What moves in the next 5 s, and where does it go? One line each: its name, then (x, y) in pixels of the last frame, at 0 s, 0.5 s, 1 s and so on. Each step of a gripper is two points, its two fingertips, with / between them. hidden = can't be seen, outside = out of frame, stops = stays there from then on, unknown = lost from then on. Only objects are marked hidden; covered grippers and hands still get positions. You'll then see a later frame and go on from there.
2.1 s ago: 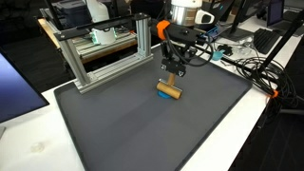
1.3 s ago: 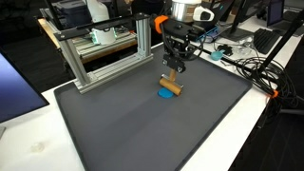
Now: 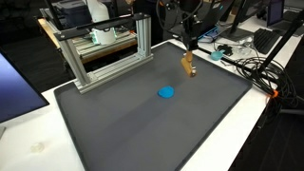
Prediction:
wooden roller: (189, 64) (175, 69) (174, 71) (175, 77) (169, 81) (166, 83) (166, 83) (166, 84) (166, 85) (167, 87) (169, 88)
gripper: (191, 45)/(188, 40) (179, 47)/(180, 43) (178, 48)/(179, 44) (178, 57)/(181, 53) (169, 61)/(174, 57) (164, 65)/(170, 60) (163, 67)/(170, 63) (163, 68)/(171, 65) (165, 70)/(173, 66) (167, 71)/(174, 67) (168, 71)/(175, 68)

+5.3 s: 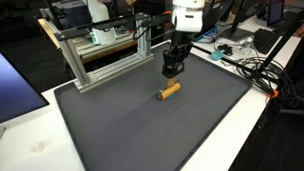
wooden roller: (170, 89) (169, 88) (169, 87) (167, 86) (166, 85) (165, 85) (164, 84) (164, 84) (166, 86) (172, 89) (174, 90)
gripper: (170, 73)/(177, 69) (173, 75)/(179, 71) (170, 72)/(177, 68) (167, 71)/(174, 67) (167, 71)/(173, 66) (167, 71)/(173, 67) (167, 71)/(173, 67) (169, 70)/(175, 67) (171, 70)/(177, 67) (177, 74)/(183, 70) (177, 74)/(183, 70)

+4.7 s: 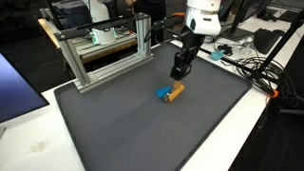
wooden roller: (175, 91) (174, 90) (172, 89) (164, 84) (154, 77) (148, 64) (143, 48) (135, 45) (138, 46) (136, 43) (134, 40)
gripper: (178, 75)/(184, 71) (176, 74)/(182, 70) (174, 74)/(181, 70) (167, 70)/(174, 66) (157, 67)/(164, 63) (156, 53)/(162, 50) (146, 27)/(153, 27) (133, 24)/(141, 23) (134, 25)/(142, 25) (134, 18)/(142, 18) (131, 18)/(139, 17)

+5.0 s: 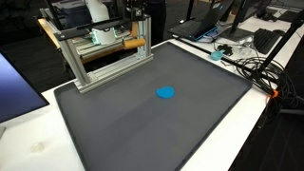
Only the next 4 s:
gripper: (131, 18)/(139, 17) (129, 17)/(138, 17) (125, 17)/(133, 16) (122, 18)/(134, 15) (122, 16)/(137, 14) (120, 11)/(137, 13) (117, 4)/(135, 9) outside outside

